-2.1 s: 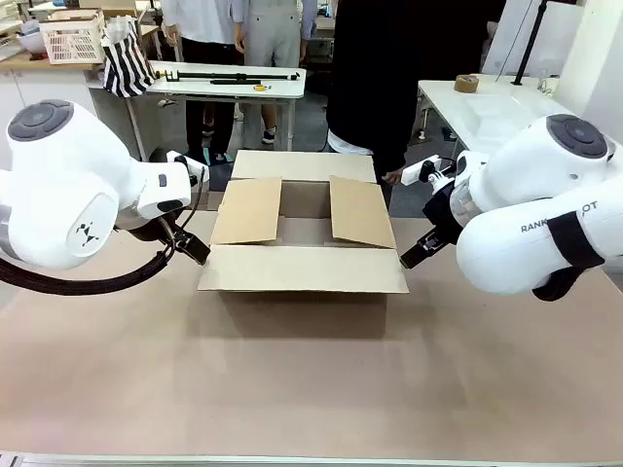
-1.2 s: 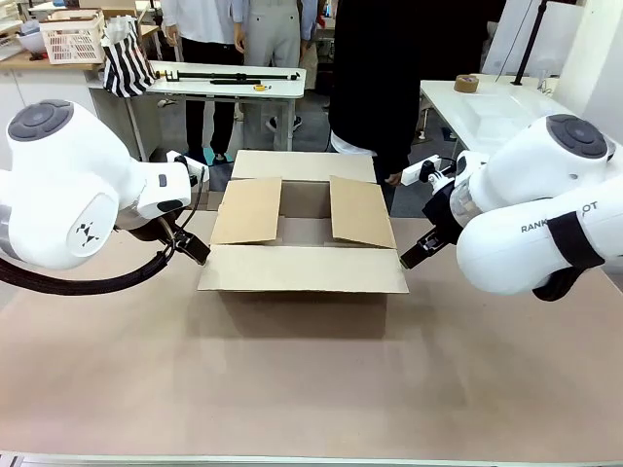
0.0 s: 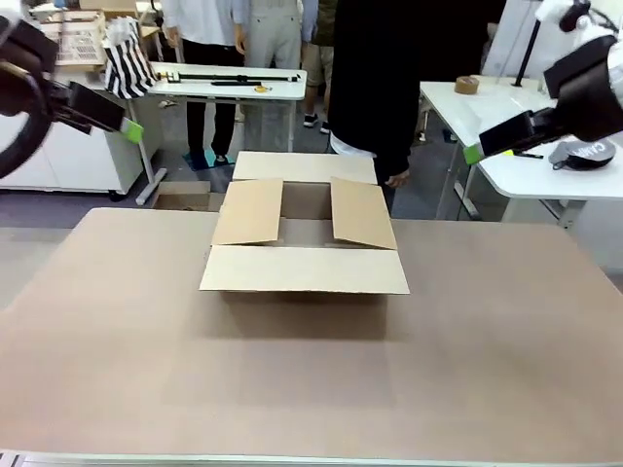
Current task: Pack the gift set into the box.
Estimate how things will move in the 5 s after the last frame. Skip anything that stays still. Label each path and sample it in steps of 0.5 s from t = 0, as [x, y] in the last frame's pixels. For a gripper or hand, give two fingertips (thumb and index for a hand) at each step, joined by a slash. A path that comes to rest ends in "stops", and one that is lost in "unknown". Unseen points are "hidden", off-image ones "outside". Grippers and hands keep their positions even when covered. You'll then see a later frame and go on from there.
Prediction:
grey CAMPUS pencil case: [582, 154] [582, 154] [582, 154] [582, 154] [582, 154] [588, 131] [566, 102] [486, 113] stops
yellow and black highlighter: [522, 153] [522, 153] [522, 153] [522, 153] [522, 153] [522, 153] [522, 153] [522, 153] [530, 127] [538, 102] [516, 111]
hand on the left: [386, 182]/[392, 187] [385, 179]/[391, 185] [448, 151]/[451, 159] [512, 123]/[511, 134] [555, 139]/[559, 149] [576, 129]/[582, 138] [574, 86]/[572, 98] [508, 115]/[505, 123] [524, 103]/[524, 110] [540, 92]/[543, 97] [522, 103]/[526, 109]
robot's left gripper: [135, 139]/[91, 129] [158, 128]/[128, 128] [80, 70]/[118, 109] [88, 78]/[124, 116] [81, 76]/[115, 114] [195, 88]/[169, 114] [252, 166]/[205, 163] [302, 193]/[259, 190] [293, 180]/[245, 184] [296, 205]/[251, 205] [293, 215]/[252, 209]
robot's right gripper: [509, 150]/[466, 156] [501, 153]/[470, 138] [549, 116]/[575, 45] [547, 126]/[568, 56] [553, 123]/[575, 53] stops

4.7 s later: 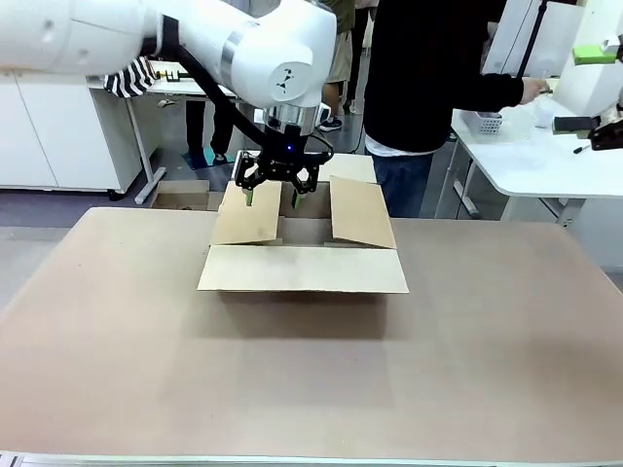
white digital clock: [546, 116] [546, 116] [546, 116] [546, 116] [546, 116] [538, 84] [518, 52] hidden hidden hidden hidden
yellow and black highlighter: [541, 91] [499, 124] [497, 127] [495, 134] stops
hand on the left: [546, 88]/[551, 92] [506, 113]/[509, 120] [504, 112]/[502, 121] [483, 113]/[473, 123] [452, 120]/[450, 130] [462, 103]/[458, 115] [493, 64]/[494, 78] outside outside [508, 107]/[512, 115] [543, 120]/[551, 125]
hand on the right: outside outside outside [486, 70]/[494, 68] [523, 100]/[538, 95] [530, 77]/[543, 71] [516, 56]/[525, 50] outside outside outside outside
robot's left gripper: [294, 207]/[250, 204] [290, 219]/[251, 210] [272, 215]/[234, 200] [261, 197]/[224, 178] [239, 172]/[198, 155] [213, 184]/[167, 176] [199, 189]/[151, 194] [204, 189]/[163, 206] stops
robot's right gripper: [552, 124]/[574, 55] [552, 124]/[574, 55] [553, 124]/[574, 55] [553, 124]/[574, 55] [553, 124]/[574, 55] [553, 124]/[574, 55] [553, 124]/[574, 55] [553, 124]/[574, 55] [549, 130]/[557, 65] [406, 125]/[363, 94] [381, 166]/[333, 159]

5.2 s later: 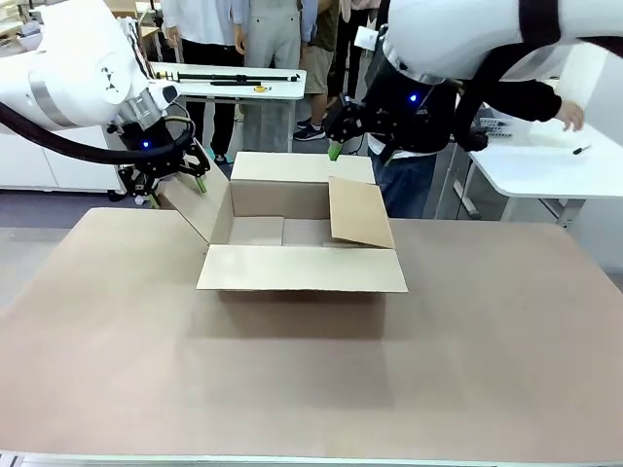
white plastic basket: [498, 117] [498, 117] hidden hidden hidden hidden [498, 117] [498, 117] hidden hidden [399, 117]
yellow and black highlighter: [495, 134] [495, 134] [495, 134] [495, 134] [495, 134] [495, 134] [495, 134] [495, 134] hidden hidden [370, 125]
hand on the left: [566, 128]/[576, 131] [550, 144]/[565, 154] outside outside [424, 149]/[421, 157] [409, 159]/[408, 167] [389, 173]/[392, 181] outside outside outside [372, 107]/[366, 121]
robot's right gripper: [381, 162]/[333, 155] [370, 184]/[323, 184] [349, 203]/[307, 209] [368, 198]/[328, 209] [374, 198]/[334, 210] [373, 199]/[334, 211] [380, 192]/[340, 205] [422, 170]/[377, 184] [442, 204]/[396, 201] [445, 219]/[405, 204] [446, 216]/[405, 204]

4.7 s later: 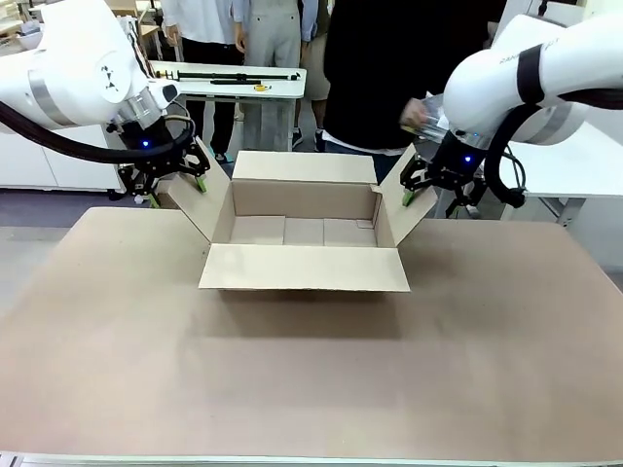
white plastic basket: [440, 119] [372, 115] [326, 116] [311, 148] [303, 201] [302, 221] [302, 227] stops
grey CAMPUS pencil case: [443, 108] [376, 106] [333, 106] [323, 135] [314, 190] [314, 215] [313, 221] stops
white digital clock: hidden hidden [351, 127] [341, 163] [333, 220] [333, 241] [333, 247] stops
yellow and black highlighter: [420, 133] [336, 119] [278, 114] [259, 144] [248, 198] [248, 226] [248, 233] stops
white marker with black cap: hidden hidden hidden [260, 155] [250, 209] [252, 234] [252, 239] stops
hand on the left: [425, 114]/[421, 127] [337, 103]/[330, 116] [274, 99]/[265, 109] [253, 127]/[240, 135] [242, 181]/[228, 188] [243, 210]/[231, 214] [247, 188]/[234, 198] [254, 128]/[239, 148] outside outside outside
hand on the right: outside outside [377, 104]/[385, 110] [372, 134]/[385, 141] [366, 189]/[380, 195] [364, 214]/[376, 219] [368, 203]/[378, 210] [379, 167]/[384, 178] outside outside outside

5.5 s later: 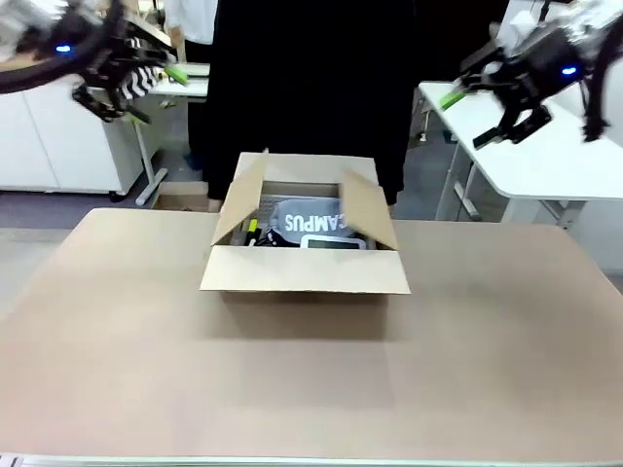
cardboard box: [304, 228] [304, 228] [304, 228] [304, 227] [306, 230] [306, 235] [304, 235] [304, 245] [304, 260] [305, 275] [305, 275]
hand on the left: [219, 206]/[214, 214] [215, 204]/[209, 211] [217, 197]/[205, 206] [232, 189]/[219, 198] [241, 189]/[222, 203] [223, 212]/[209, 238] [240, 217]/[237, 244] [264, 210]/[254, 230] [269, 210]/[248, 225] [275, 211]/[241, 220] [275, 210]/[242, 219]
hand on the right: [387, 208]/[390, 215] [391, 206]/[395, 214] [396, 199]/[403, 207] [377, 190]/[385, 196] [365, 193]/[383, 206] [338, 187]/[361, 205] [321, 186]/[340, 202] [324, 192]/[346, 210] [331, 205]/[359, 223] [339, 218]/[372, 236] [340, 217]/[364, 225]
robot's left gripper: [181, 83]/[147, 120] [101, 43]/[123, 105] [109, 37]/[119, 96] stops
robot's right gripper: [472, 145]/[442, 106] [560, 152]/[578, 83] [562, 132]/[578, 59] stops

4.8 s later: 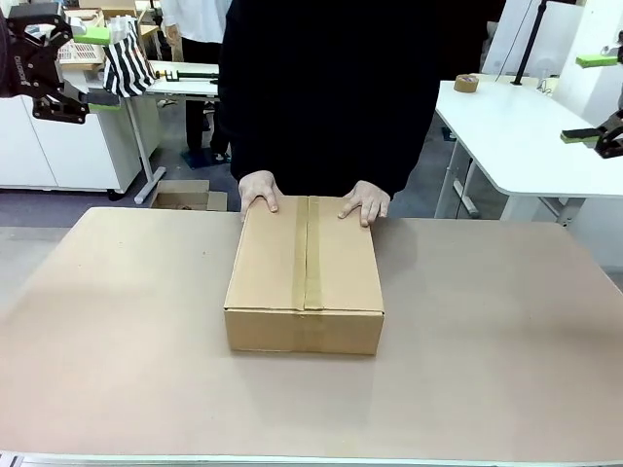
robot's left gripper: [110, 39]/[119, 98] [110, 39]/[119, 98] [110, 39]/[119, 98] [175, 74]/[179, 105] [233, 105]/[231, 100] [264, 177]/[270, 148] [275, 256]/[278, 227] [280, 259]/[284, 228] [283, 268]/[287, 236] [282, 271]/[285, 240] [279, 271]/[282, 239]
robot's right gripper: [564, 135]/[580, 63] [564, 135]/[580, 63] [564, 135]/[580, 63] [486, 135]/[497, 85] [407, 124]/[403, 113] [359, 159]/[361, 180] [358, 241]/[359, 270] [346, 245]/[349, 274] [320, 258]/[324, 285] [331, 249]/[332, 277] [334, 246]/[334, 273]

